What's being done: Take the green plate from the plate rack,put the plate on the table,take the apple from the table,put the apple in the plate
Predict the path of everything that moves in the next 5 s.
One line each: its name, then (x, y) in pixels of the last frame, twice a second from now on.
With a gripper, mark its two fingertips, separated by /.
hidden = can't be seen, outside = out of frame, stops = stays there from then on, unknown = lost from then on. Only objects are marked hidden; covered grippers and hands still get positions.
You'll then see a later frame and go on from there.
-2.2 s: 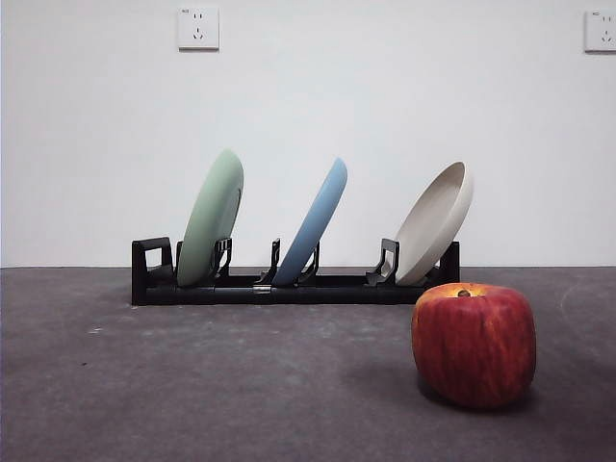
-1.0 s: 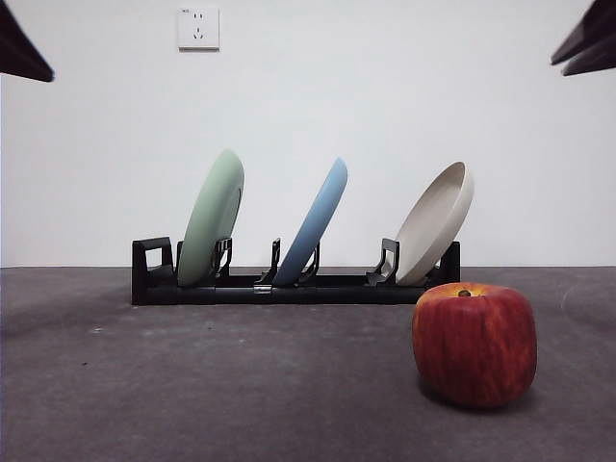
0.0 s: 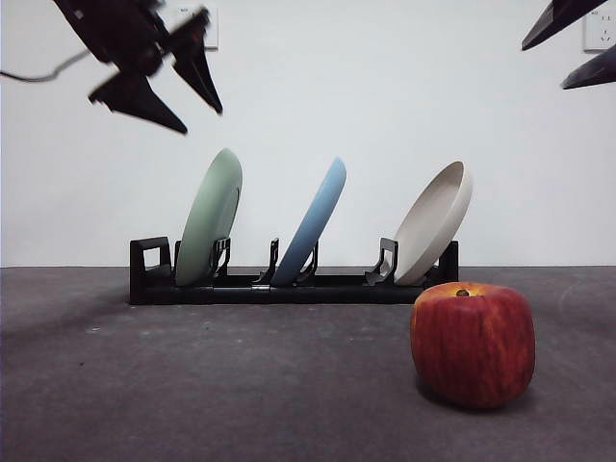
green plate: (211, 218) (211, 218) (212, 217) (203, 138) (195, 55) (209, 102) (248, 313) (249, 340) stops
left gripper: (187, 132)/(221, 113) (200, 185)/(235, 168) (221, 171)/(235, 169) outside outside outside (297, 292)/(311, 307) (279, 280)/(327, 314) outside outside outside
right gripper: (522, 48)/(562, 87) (523, 49)/(563, 87) (523, 53)/(562, 90) (521, 60)/(561, 97) (520, 65)/(560, 102) (521, 65)/(561, 102) (517, 65)/(558, 102) (492, 60)/(537, 105) (433, 134)/(506, 168) (403, 288)/(505, 280) (423, 370)/(519, 330)

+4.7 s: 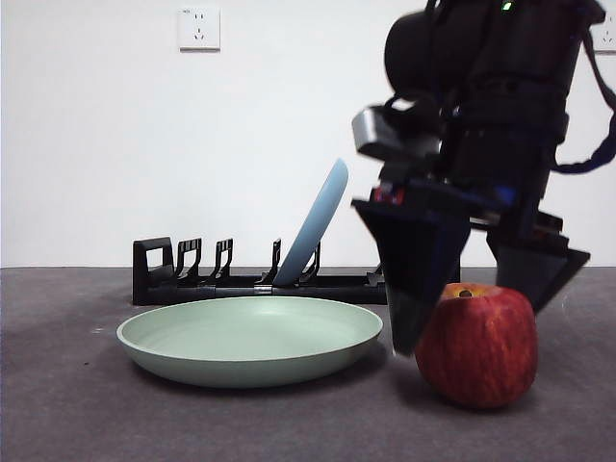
red apple: (475, 345) (452, 319) (312, 181) (271, 302) (270, 305) (264, 305) stops
left gripper: outside outside outside outside outside outside outside outside (82, 66)/(86, 61) (51, 158)/(56, 150) outside
right gripper: (402, 354)/(515, 325) (405, 346)/(493, 310) (268, 187)/(347, 191) (231, 320)/(311, 306) (230, 322)/(310, 308) (219, 242)/(308, 245) (261, 122)/(334, 137) (369, 10)/(391, 20) (427, 83)/(431, 88) (482, 175)/(485, 183) (505, 204)/(508, 213)

